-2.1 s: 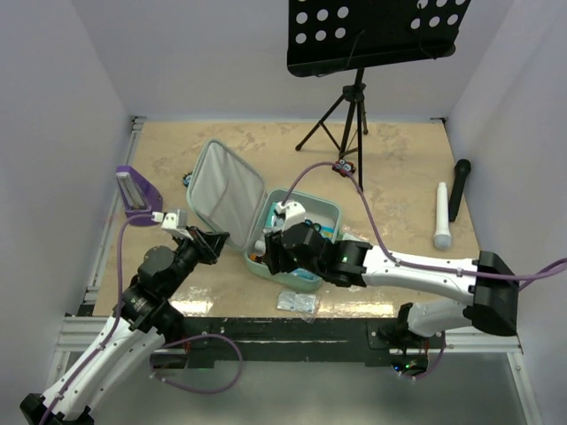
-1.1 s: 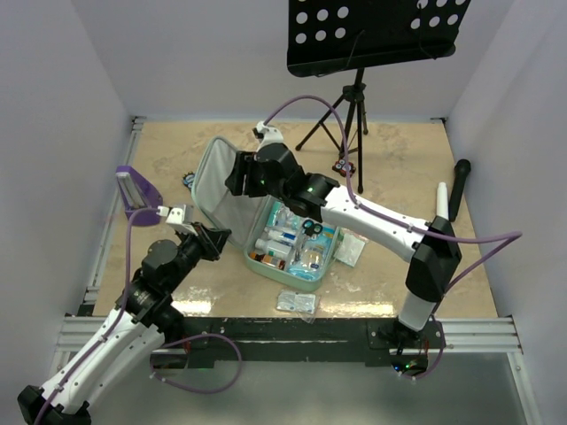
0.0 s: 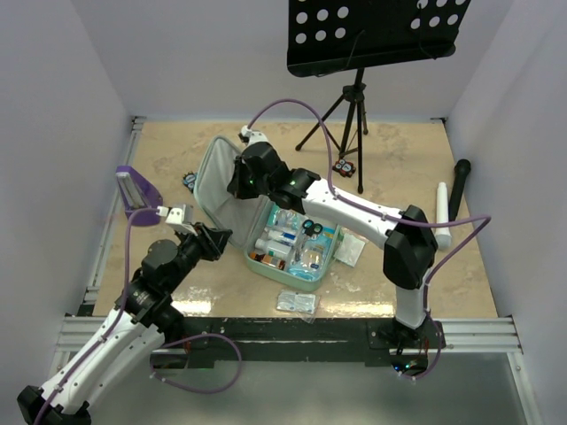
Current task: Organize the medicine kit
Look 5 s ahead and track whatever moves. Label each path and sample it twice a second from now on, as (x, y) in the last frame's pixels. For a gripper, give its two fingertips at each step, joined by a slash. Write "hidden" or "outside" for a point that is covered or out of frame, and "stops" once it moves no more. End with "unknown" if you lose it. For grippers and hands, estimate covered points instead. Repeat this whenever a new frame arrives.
mint green medicine case: (267, 216) (276, 215) (281, 216) (280, 216) (278, 216) (272, 216) (264, 218) (253, 221) (246, 221) stops
robot's left gripper: (224, 229)/(231, 230) (202, 219)/(223, 219) (211, 176)/(238, 177) (218, 166)/(234, 164) (233, 162)/(235, 162) (226, 162)/(226, 162) (199, 176)/(199, 176) (185, 181)/(185, 181) (177, 182)/(177, 182) (183, 179)/(183, 179) (186, 178)/(186, 178)
robot's right gripper: (231, 187)/(231, 187) (247, 187)/(247, 187) (251, 187)/(251, 187) (251, 187)/(251, 187) (252, 187)/(252, 187) (253, 181)/(265, 179) (280, 188)/(295, 185) (330, 199)/(345, 201) (345, 219)/(360, 224) (342, 231)/(354, 235) (342, 237)/(348, 238)

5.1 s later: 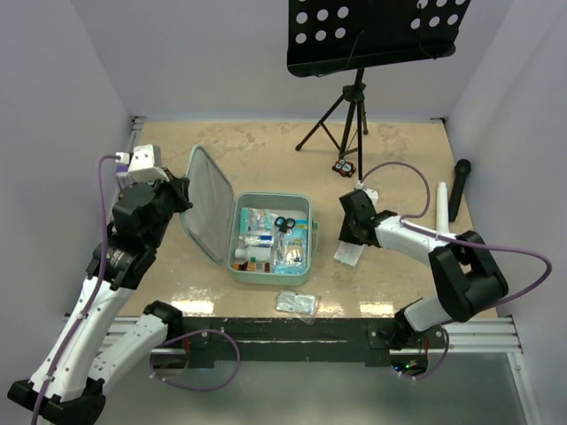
white gauze packet: (351, 249) (349, 251) (349, 251) (349, 252) (349, 252) (349, 253) (333, 224) (311, 195) (281, 192) (251, 189) (222, 186)
robot's left gripper: (186, 178)/(186, 178) (186, 179)/(186, 179) (192, 176)/(192, 176) (194, 178)/(194, 178) (195, 180)/(195, 180) (195, 180)/(195, 180) (195, 180)/(195, 180) (201, 179)/(201, 179) stops
robot's right gripper: (343, 237)/(348, 238) (344, 226)/(344, 226) (334, 196)/(349, 199) (336, 232)/(354, 234) (337, 237)/(353, 239) (344, 239)/(344, 239) (339, 213)/(339, 213) (308, 170)/(308, 170) (254, 172)/(254, 172) (241, 172)/(241, 172) (226, 173)/(226, 173)

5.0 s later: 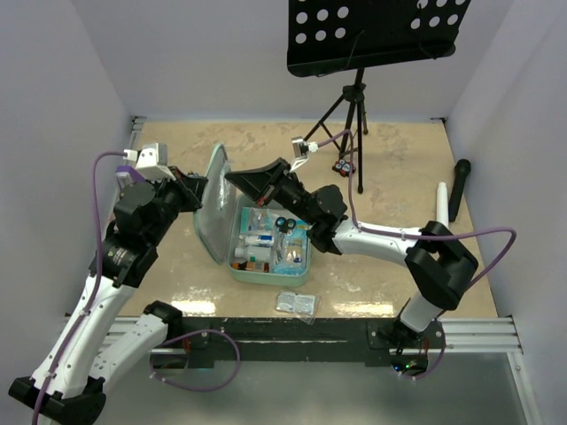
white gauze packet: (222, 186) (214, 192) (214, 205) (215, 210) stops
clear bag of wipe sachets: (298, 304) (298, 304) (298, 304) (298, 304) (298, 304) (298, 304) (298, 304) (297, 304) (296, 305) (294, 302) (278, 244)
robot's right gripper: (227, 173)/(227, 173) (216, 175)/(216, 175) (210, 188)/(212, 187) (209, 186)/(218, 183) (237, 179)/(251, 173) (276, 259)/(289, 251) (282, 304)/(293, 295) (288, 308)/(300, 301) (291, 307)/(298, 303) (294, 305)/(294, 305) (272, 262)/(272, 262)

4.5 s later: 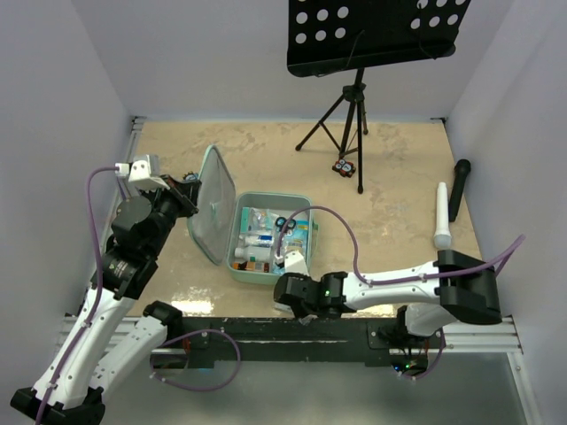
clear bag of wipe sachets: (295, 305) (279, 248) (244, 201) (226, 181) (216, 183) (210, 183) (205, 184) (202, 192) (209, 204) (212, 210) (211, 212)
robot's right gripper: (294, 305)/(294, 305) (272, 262)/(272, 262) (245, 197)/(245, 197) (230, 180)/(230, 180) (218, 186)/(218, 186) (217, 182)/(217, 182) (206, 183)/(206, 183) (202, 191)/(202, 191) (207, 202)/(209, 204) (207, 179)/(211, 179) (205, 198)/(207, 197)

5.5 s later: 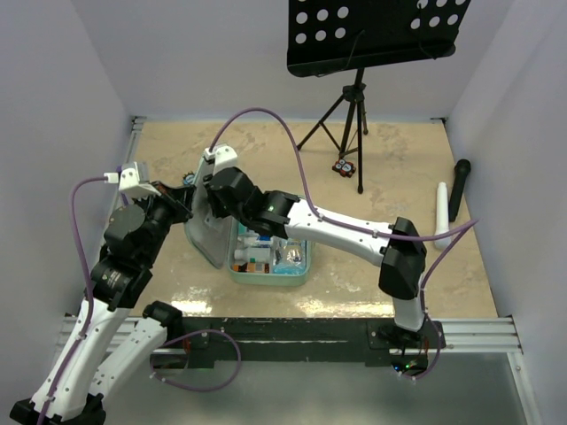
mint green medicine case: (251, 222) (251, 222) (250, 223) (250, 223) (255, 223) (264, 227) (265, 229) (267, 232) (269, 236) stops
robot's left gripper: (193, 185)/(193, 185) (194, 185)/(194, 185) (194, 185)/(194, 185) (192, 186)/(192, 186) (196, 184)/(196, 184) (234, 182)/(234, 182) (262, 198)/(270, 200) (249, 196)/(272, 199) (221, 205)/(247, 199) (216, 226)/(240, 219) (220, 241)/(242, 234)
robot's right gripper: (210, 198)/(217, 195) (207, 179)/(214, 176) (205, 202)/(205, 202) (207, 213)/(208, 212) (227, 185)/(241, 177) (293, 187)/(308, 185) (301, 194)/(315, 193) (302, 198)/(319, 197) (286, 213)/(296, 211) (286, 230)/(292, 229) (287, 232)/(297, 230)

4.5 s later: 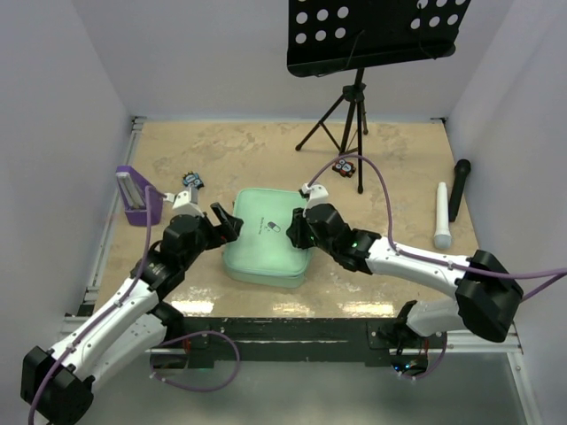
mint green medicine case: (269, 236) (269, 236) (269, 236) (277, 231) (280, 225) (280, 223) stops
robot's left gripper: (216, 228)/(240, 221) (220, 242)/(243, 234) (229, 244)/(247, 238) (239, 247)/(252, 243) (248, 249)/(260, 246) (261, 257)/(273, 256) (251, 243)/(266, 243) (251, 245)/(263, 249) (206, 207)/(230, 197) (220, 211)/(242, 204) (215, 213)/(235, 207)
robot's right gripper: (287, 231)/(292, 230) (287, 231)/(299, 229) (299, 233)/(318, 234) (303, 222)/(320, 224) (298, 205)/(313, 204) (293, 196)/(309, 194) (299, 183)/(317, 181) (316, 201)/(333, 201) (317, 227)/(334, 230) (312, 225)/(330, 228) (313, 216)/(332, 217)

